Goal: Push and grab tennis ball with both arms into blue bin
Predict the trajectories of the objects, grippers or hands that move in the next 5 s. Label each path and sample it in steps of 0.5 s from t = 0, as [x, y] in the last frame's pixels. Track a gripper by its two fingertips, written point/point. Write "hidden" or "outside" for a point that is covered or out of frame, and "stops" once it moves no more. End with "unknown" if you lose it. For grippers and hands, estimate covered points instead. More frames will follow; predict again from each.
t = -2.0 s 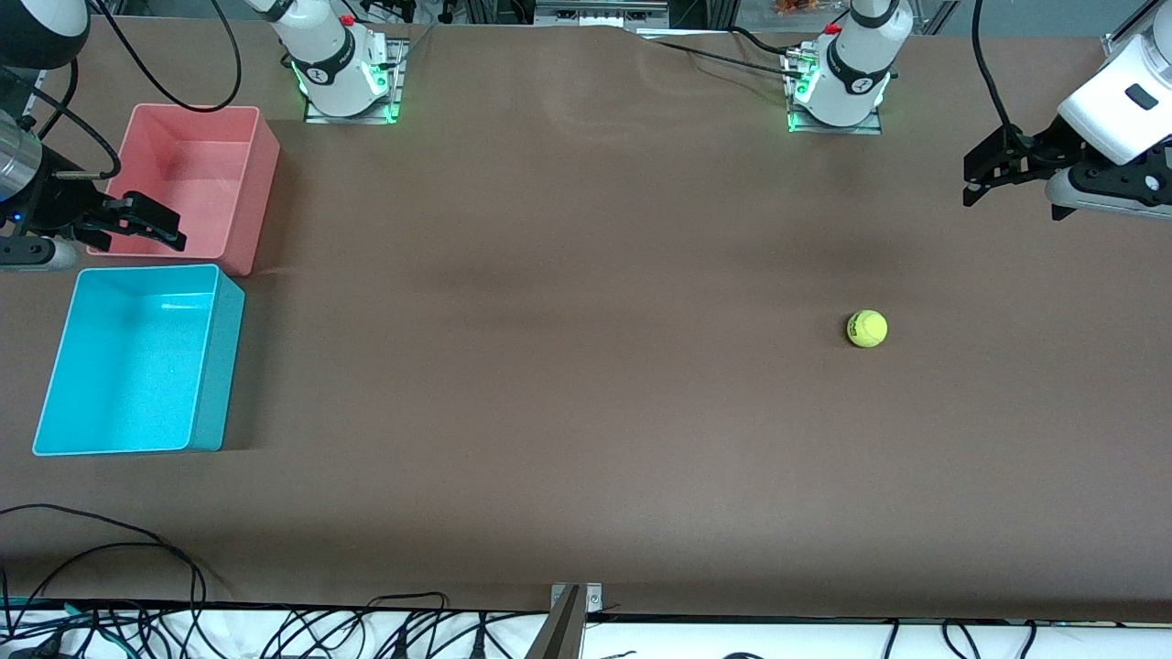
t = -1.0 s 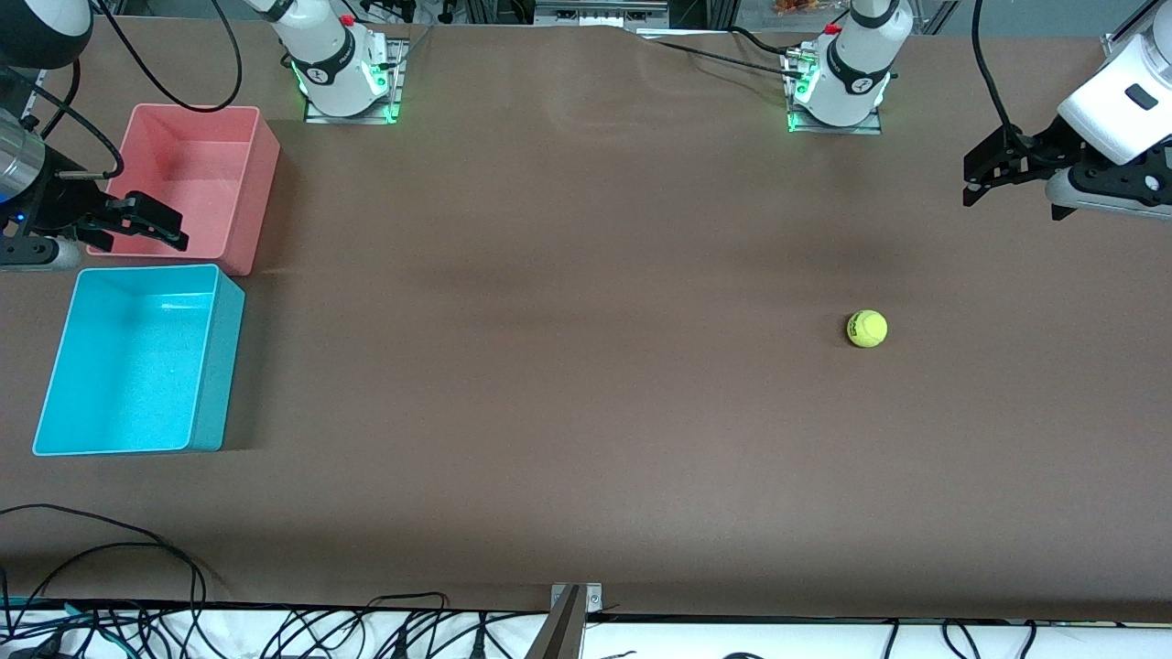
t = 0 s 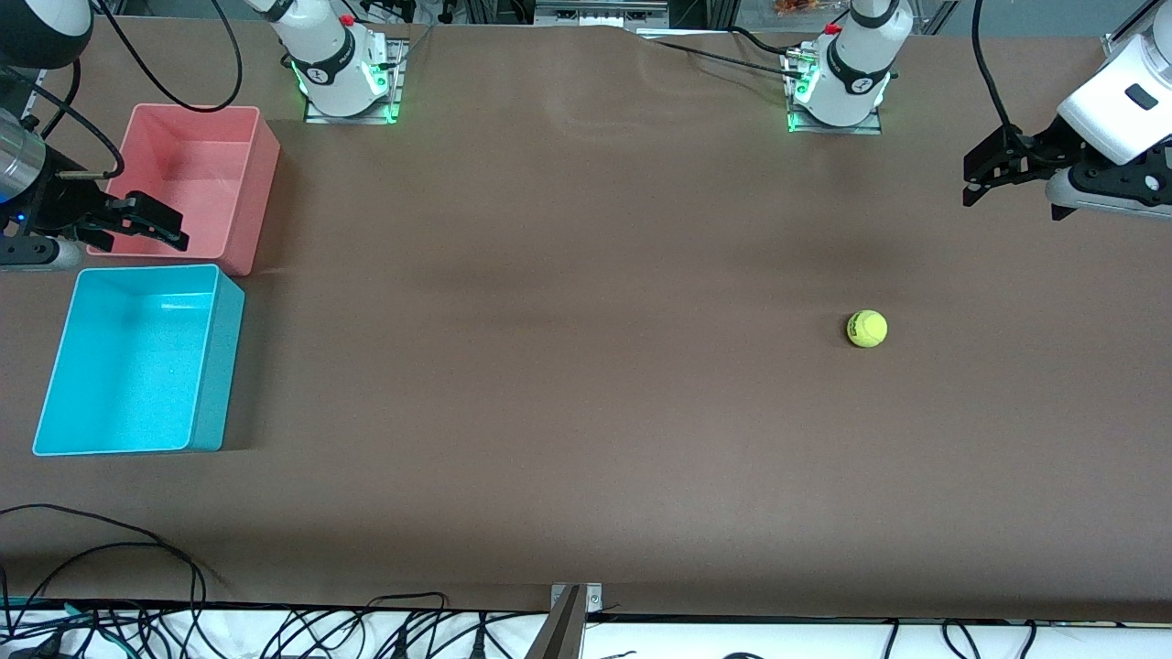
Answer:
robot's left gripper: [969, 198]/[1051, 210] [969, 198]/[1051, 210] [969, 198]/[1051, 210] [969, 198]/[1051, 210] [969, 198]/[1051, 210] [969, 198]/[1051, 210] [969, 198]/[1051, 210] [971, 200]/[1053, 212] [971, 201]/[1052, 213] [965, 210]/[1044, 222] [927, 256]/[995, 265]

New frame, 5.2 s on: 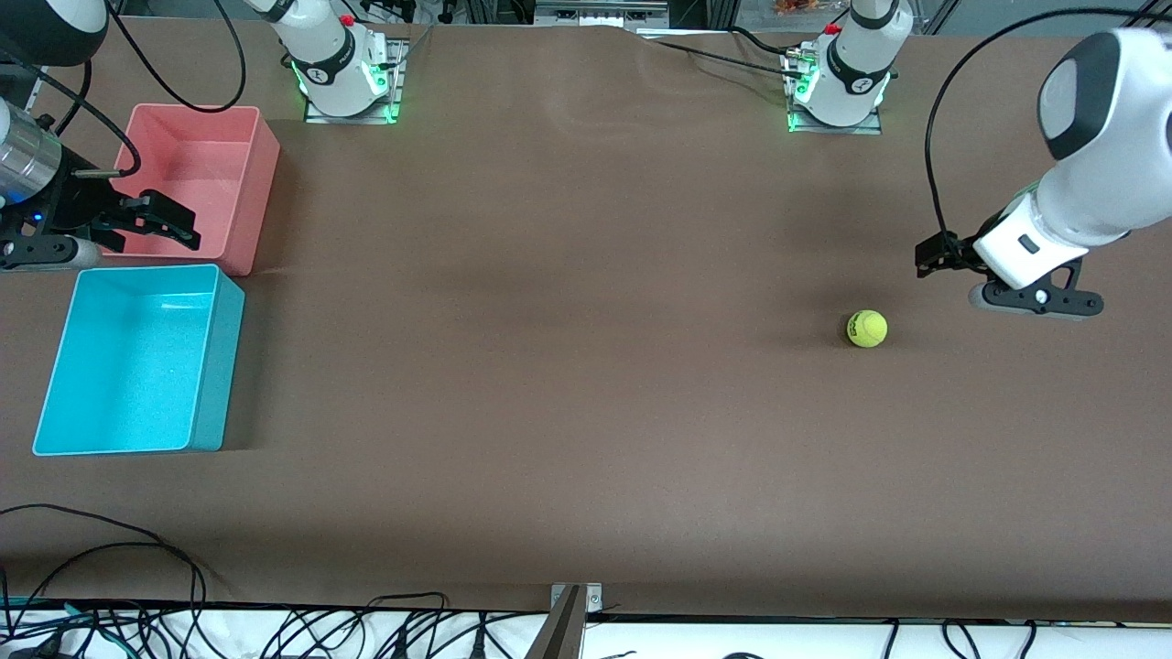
yellow tennis ball: [866, 328] [866, 328] [866, 328] [866, 328] [866, 328] [866, 328] [859, 328] [848, 328] hidden [680, 273] [631, 251]
robot's left gripper: [922, 270]/[986, 278] [888, 287]/[943, 293] [889, 288]/[931, 305] [904, 295]/[922, 310] [920, 309]/[920, 310] [918, 322]/[918, 322] [904, 330]/[904, 331] [840, 342]/[841, 342] [766, 339]/[767, 339] [810, 346]/[810, 347] [848, 336]/[849, 336]
robot's right gripper: [125, 246]/[194, 244] [129, 246]/[199, 243] [130, 246]/[199, 243] [129, 246]/[199, 243] [129, 246]/[199, 243] [129, 246]/[199, 243] [129, 246]/[199, 243] [129, 246]/[199, 243] [129, 246]/[199, 243] [179, 224]/[245, 217] [303, 215]/[361, 199]

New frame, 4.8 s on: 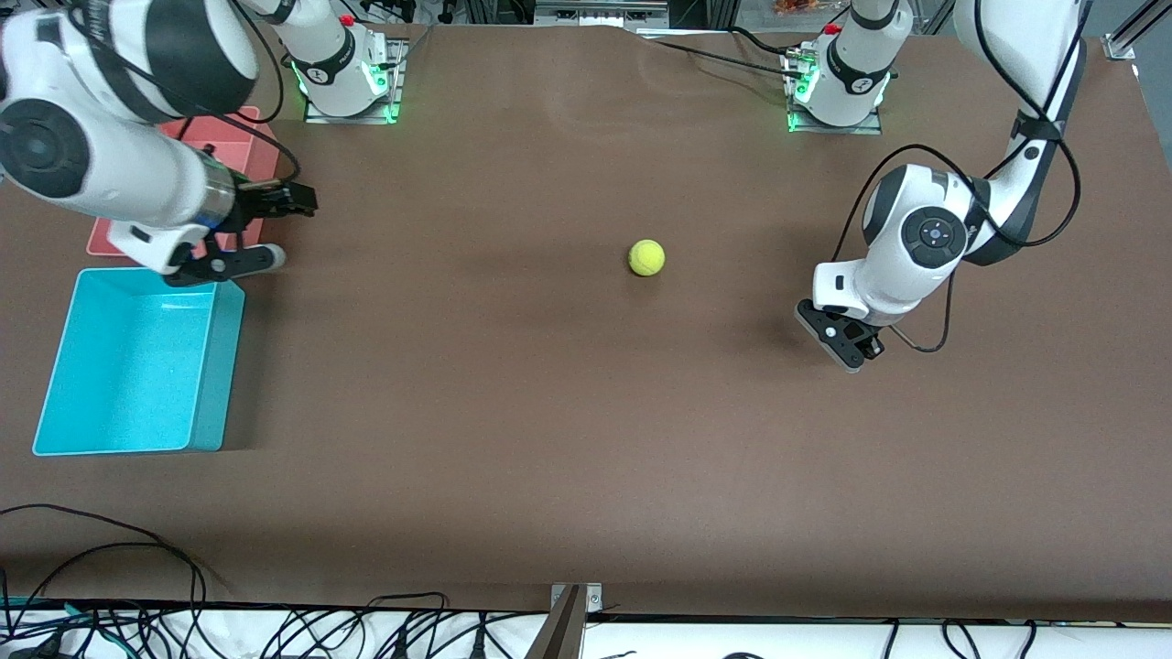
yellow tennis ball: [646, 258] [604, 240] [586, 238] [581, 238] [582, 238] [582, 238] [582, 239] [571, 245] [495, 265] [326, 286] [235, 297]
robot's left gripper: [836, 340]/[837, 341] [883, 331]/[883, 331] [904, 324]/[904, 324] [935, 294]/[939, 297] [925, 261]/[965, 290] [926, 222]/[993, 250] [931, 183]/[1004, 198] [951, 136]/[1028, 146] [955, 154]/[1032, 163] [955, 158]/[1033, 168] [973, 163]/[1052, 171]
robot's right gripper: [262, 221]/[322, 207] [398, 208]/[450, 190] [487, 196]/[537, 188] [534, 215]/[581, 210] [556, 227]/[602, 224] [560, 233]/[604, 230] [567, 240]/[603, 237] [561, 246]/[592, 243] [483, 259]/[519, 251] [313, 288]/[353, 275] [213, 297]/[253, 280]

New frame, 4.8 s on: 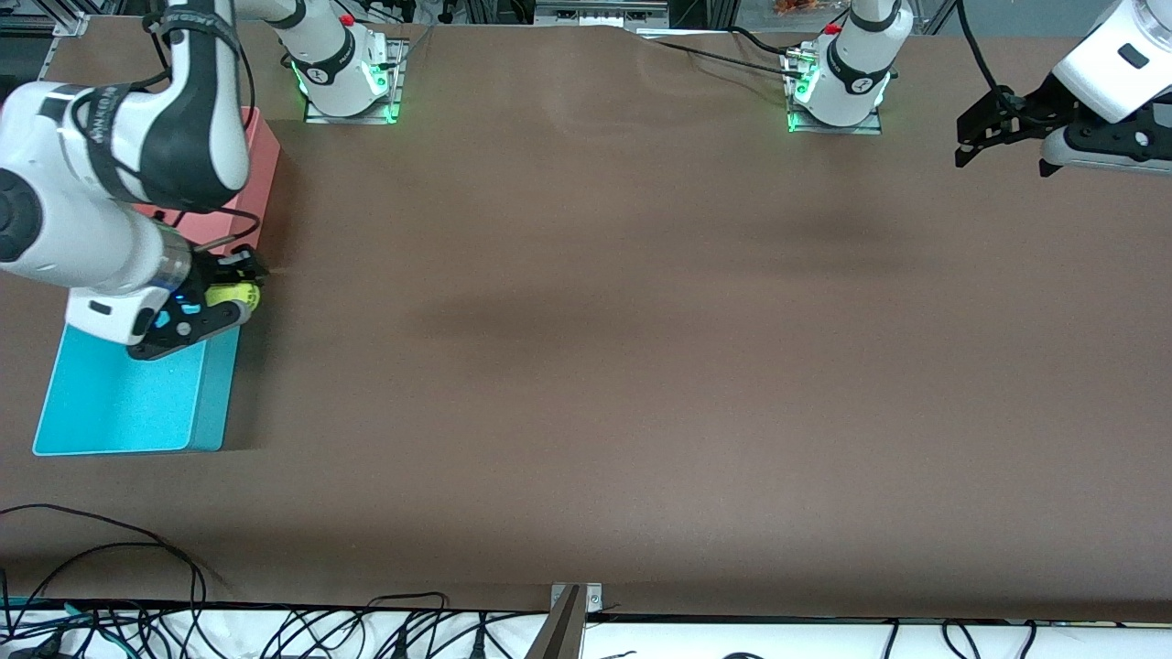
yellow tennis ball: [233, 297] [240, 298] [214, 310] [171, 310] [164, 301] [178, 291] [191, 298] stops
robot's left gripper: [961, 159]/[1039, 168] [974, 176]/[1053, 184] [978, 182]/[1057, 190] [980, 183]/[1059, 190] stops
robot's right gripper: [215, 296]/[256, 280] [222, 298]/[262, 281] [199, 309]/[238, 291] [151, 311]/[189, 295] [150, 305]/[183, 288] [168, 293]/[197, 277] [185, 302]/[213, 287] [169, 307]/[211, 285] [136, 287]/[177, 260] [146, 265]/[201, 243] [152, 274]/[221, 266]

